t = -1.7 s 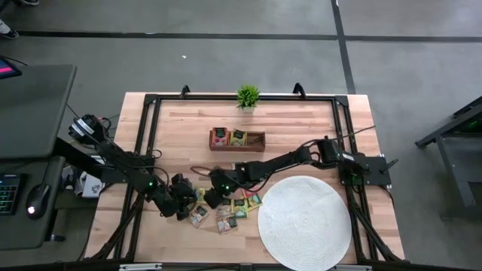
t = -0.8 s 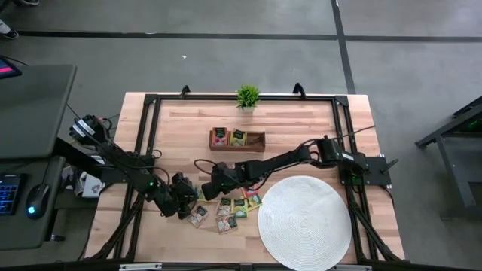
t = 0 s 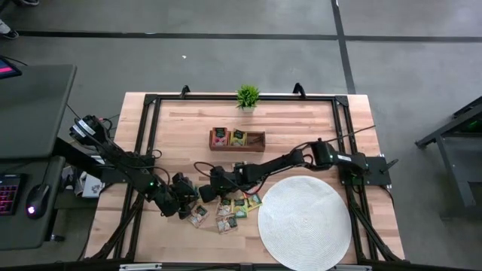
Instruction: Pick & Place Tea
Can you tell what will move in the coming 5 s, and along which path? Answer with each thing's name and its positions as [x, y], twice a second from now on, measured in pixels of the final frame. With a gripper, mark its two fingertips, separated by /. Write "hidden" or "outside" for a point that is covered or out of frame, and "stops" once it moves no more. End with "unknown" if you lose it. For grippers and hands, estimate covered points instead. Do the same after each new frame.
yellow-green tea packet: [201, 193] [208, 183] [215, 172] [221, 161] [227, 154] [232, 146] [238, 139] [237, 139] [235, 139] [236, 138] [239, 138]
robot's left gripper: [197, 195]/[197, 198] [197, 195]/[198, 199] [192, 184]/[193, 188] [194, 174]/[195, 178] [197, 172]/[199, 175] [204, 178]/[205, 181] [204, 179]/[205, 182] [204, 182]/[205, 185] stops
robot's right gripper: [203, 194]/[210, 192] [208, 196]/[208, 196] [217, 195]/[217, 195] [231, 160]/[231, 160] [252, 121]/[252, 121] [256, 126]/[256, 126] [250, 131]/[250, 131] [245, 135]/[245, 135] [245, 136]/[245, 136] [247, 136]/[247, 136] [251, 138]/[251, 138]

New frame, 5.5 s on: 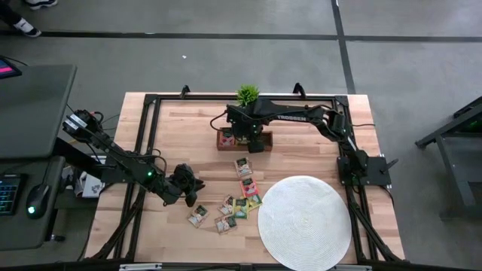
robot's right gripper: [252, 137]/[251, 136] [250, 138]/[249, 131] [249, 155]/[248, 148] [246, 181]/[245, 173] [244, 176]/[243, 167] [241, 166]/[239, 157] [243, 167]/[241, 158] [243, 169]/[241, 160] [244, 172]/[244, 167] [242, 169]/[242, 169] [247, 151]/[247, 151]

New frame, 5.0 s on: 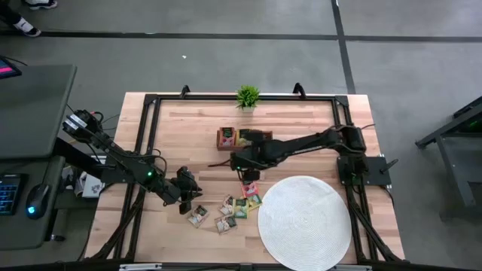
robot's right gripper: [247, 151]/[247, 151] [265, 144]/[265, 144] [268, 143]/[268, 143] [266, 134]/[266, 134] [263, 135]/[263, 135] [263, 136]/[263, 136] [264, 137]/[264, 134] [264, 137]/[264, 134] [262, 140]/[263, 137] [264, 138]/[265, 130] [253, 152]/[256, 142]

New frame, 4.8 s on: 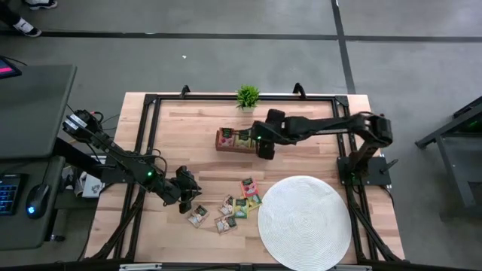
beige tea packet: [198, 216] [198, 216] [198, 216] [198, 216] [199, 219] [201, 224] [203, 227] [208, 223] [213, 220] [220, 193] [226, 174]
robot's left gripper: [201, 190]/[202, 194] [200, 194]/[200, 198] [191, 210]/[191, 214] [193, 209]/[191, 213] [201, 205]/[195, 212] [205, 208]/[196, 218] [203, 214]/[196, 221] [201, 216]/[201, 216] [202, 208]/[202, 208] [212, 186]/[212, 186] [227, 165]/[227, 165]
robot's right gripper: [262, 139]/[264, 129] [240, 173]/[243, 163] [233, 192]/[235, 182] [247, 207]/[249, 197] [263, 195]/[266, 185] [265, 193]/[268, 183] [265, 195]/[269, 185] [266, 197]/[270, 186] [265, 197]/[269, 187] [254, 190]/[259, 181] [237, 179]/[242, 169]

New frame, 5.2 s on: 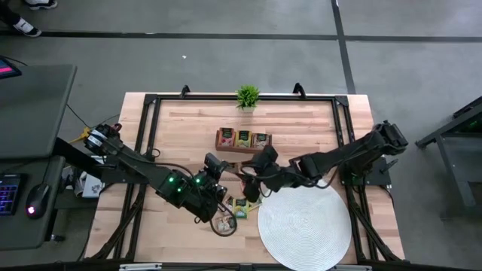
beige tea packet: [230, 168] [230, 167] [230, 165] [231, 164] [231, 164] [235, 161] [243, 154] [256, 148] [264, 141] [265, 136] [261, 138]
robot's left gripper: [228, 162]/[228, 162] [227, 161]/[227, 161] [228, 159]/[228, 159] [229, 159]/[229, 159] [229, 159]/[229, 159] [229, 159]/[229, 159] [207, 144]/[207, 148] [192, 145]/[194, 150] [196, 155]/[197, 160] [202, 158]/[204, 163] [202, 158]/[204, 163]
robot's right gripper: [236, 174]/[242, 164] [237, 172]/[242, 161] [233, 168]/[237, 157] [234, 167]/[236, 159] [235, 163]/[235, 162] [236, 160]/[236, 160] [246, 157]/[246, 157] [259, 147]/[259, 147] [269, 138]/[269, 138] [268, 132]/[268, 132] [262, 135]/[262, 135]

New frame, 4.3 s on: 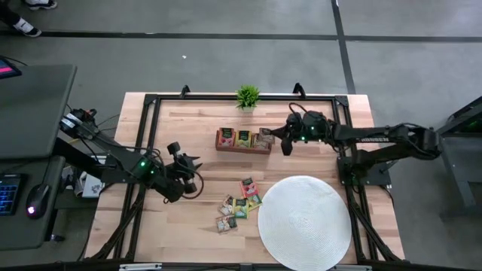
robot's left gripper: [200, 158]/[202, 163] [202, 158]/[205, 164] [202, 158]/[204, 164] [201, 158]/[204, 163] [201, 158]/[203, 163] [201, 159]/[203, 165] [201, 159]/[203, 165] [201, 161]/[203, 166] [203, 168]/[205, 173] stops
robot's right gripper: [270, 133]/[270, 133] [263, 134]/[263, 134] [263, 134]/[263, 134] [263, 134]/[263, 134] [263, 136]/[264, 133] [262, 135]/[264, 129] [266, 169]/[267, 162] [261, 180]/[260, 172] [258, 185]/[262, 179] [256, 186]/[262, 182] [257, 188]/[263, 185]

